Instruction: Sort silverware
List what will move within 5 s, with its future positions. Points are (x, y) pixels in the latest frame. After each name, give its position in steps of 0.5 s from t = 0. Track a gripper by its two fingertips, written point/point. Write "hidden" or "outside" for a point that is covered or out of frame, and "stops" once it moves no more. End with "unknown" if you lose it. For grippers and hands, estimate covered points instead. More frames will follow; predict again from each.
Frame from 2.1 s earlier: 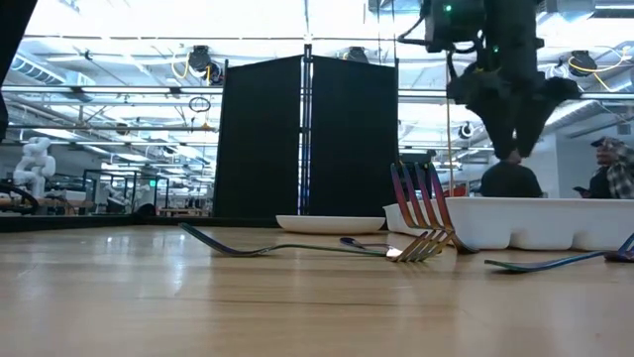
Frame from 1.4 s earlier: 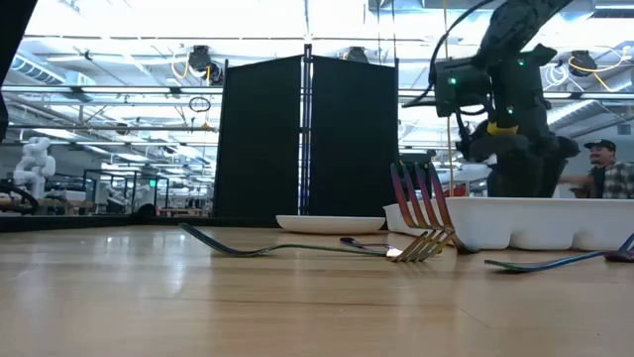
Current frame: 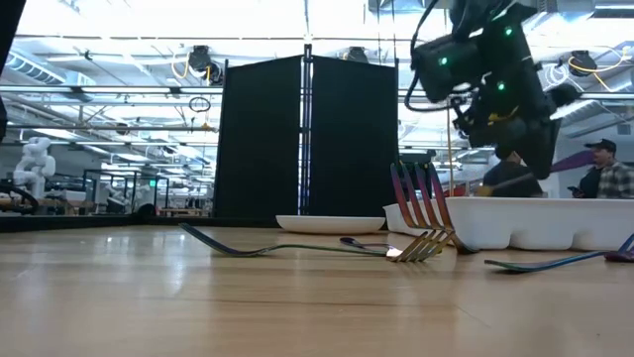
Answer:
iridescent fork with purple handle: (535, 174) (544, 179) hidden hidden hidden hidden hidden hidden (545, 191) (555, 193) (550, 194)
robot's right gripper: (546, 175)/(546, 175) (559, 190)/(559, 190) (562, 181)/(562, 181) (553, 191)/(559, 186) (513, 149)/(521, 149) (516, 207)/(522, 208) (526, 236)/(530, 234) (529, 207)/(529, 207) (538, 194)/(538, 194) (547, 198)/(547, 198) (532, 158)/(532, 158)

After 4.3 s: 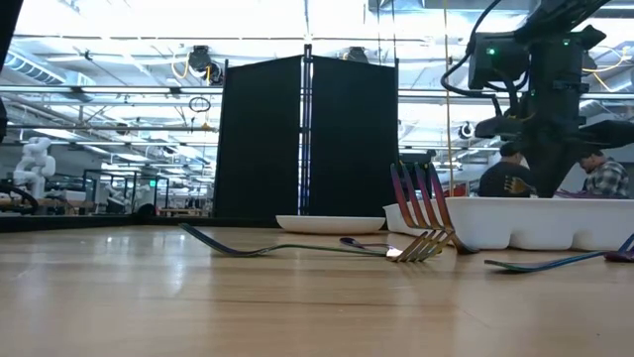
iridescent fork with purple handle: (558, 192) (552, 194) (546, 195) (542, 197) (540, 201) hidden hidden hidden hidden hidden hidden
robot's left gripper: outside outside outside outside outside outside outside outside (455, 115)/(472, 98) (451, 157)/(495, 131) (443, 221)/(495, 208)
robot's right gripper: (546, 198)/(546, 198) (540, 156)/(540, 156) (539, 181)/(539, 181) (528, 199)/(529, 199) (527, 199)/(528, 199) (531, 200)/(547, 190) (491, 127)/(504, 124) (559, 37)/(559, 50) (612, 9)/(606, 26) (610, 10)/(607, 27) outside/(603, 16)

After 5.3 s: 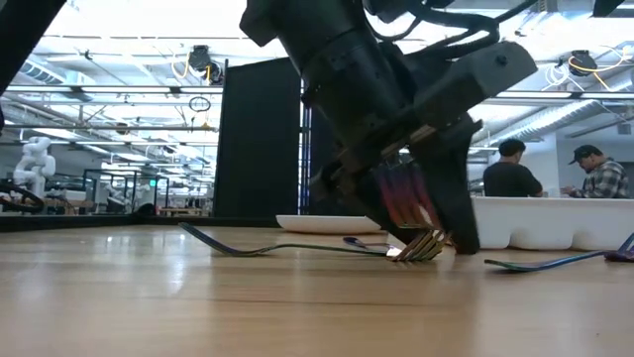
iridescent fork: (420, 214) (338, 156) (406, 74) (474, 124) (555, 160) (533, 176) (525, 163) (526, 161) hidden hidden hidden
robot's left gripper: (439, 226)/(480, 217) (400, 179)/(402, 178) (395, 69)/(394, 70) (469, 103)/(468, 105) (544, 135)/(543, 136) (520, 150)/(519, 152) (519, 143)/(517, 146) (524, 139)/(521, 144) (526, 137)/(518, 150) (538, 97)/(533, 109) (413, 40)/(416, 32)
robot's right gripper: outside/(604, 15) outside/(613, 13) outside/(630, 2) outside outside/(632, 2) outside/(632, 3) outside outside outside outside outside

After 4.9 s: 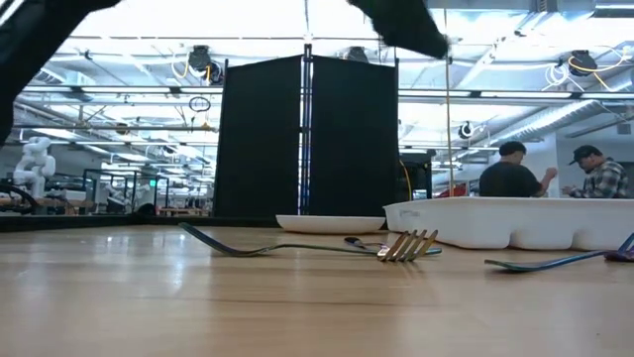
iridescent fork: (302, 246) (302, 246) (302, 246) (302, 246) (303, 246) (235, 244) (202, 182) (311, 154) (451, 139) (513, 160) (518, 180)
iridescent fork with gold tines: (392, 247) (392, 247) (392, 247) (392, 247) (392, 247) (357, 249) (326, 247) (321, 247) stops
robot's left gripper: (452, 39)/(454, 35) (316, 63)/(314, 54) (305, 172)/(302, 165) (311, 223)/(309, 221) (303, 230)/(303, 229) (227, 239)/(227, 239) (163, 165)/(163, 165) (351, 105)/(351, 105) (457, 107)/(457, 107) (531, 134)/(531, 134) (515, 154)/(515, 154)
robot's right gripper: outside outside outside outside outside outside outside outside outside outside outside/(607, 3)

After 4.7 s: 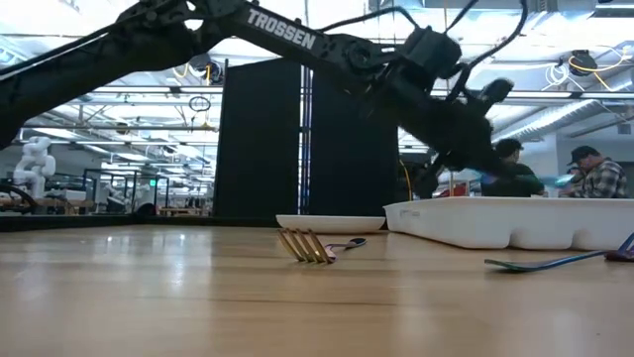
iridescent fork with blue handle: (579, 257) (579, 257) (579, 257) (579, 257) (579, 257) (579, 257) (579, 257) (571, 256) (557, 255) (558, 183) (527, 157)
robot's left gripper: (514, 157)/(514, 157) (513, 161)/(513, 161) (518, 152)/(513, 159) (525, 124)/(522, 132) (475, 49)/(479, 46) (457, 58)/(465, 47) (570, 135)/outside (565, 228)/outside (571, 250)/(587, 251) (618, 148)/(619, 148) (540, 135)/(540, 135)
robot's right gripper: outside/(607, 1) outside/(612, 3) outside outside outside outside outside outside outside outside outside

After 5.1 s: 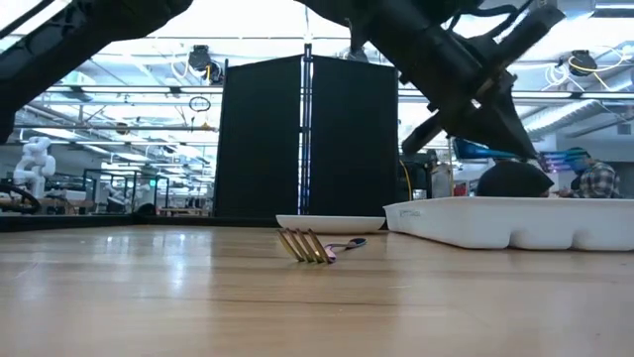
iridescent fork with blue handle: (519, 156) (515, 161) (511, 166) (507, 171) (521, 177) hidden hidden hidden hidden hidden hidden
robot's left gripper: (534, 130)/(534, 130) (534, 85)/(534, 85) (512, 160)/(512, 160) (500, 156)/(500, 156) (516, 165)/(517, 162) (514, 167)/(518, 158) (518, 109)/(523, 100) (359, 90)/(367, 86) (308, 129)/(330, 119) (308, 191)/(344, 184) (312, 228)/(351, 225)

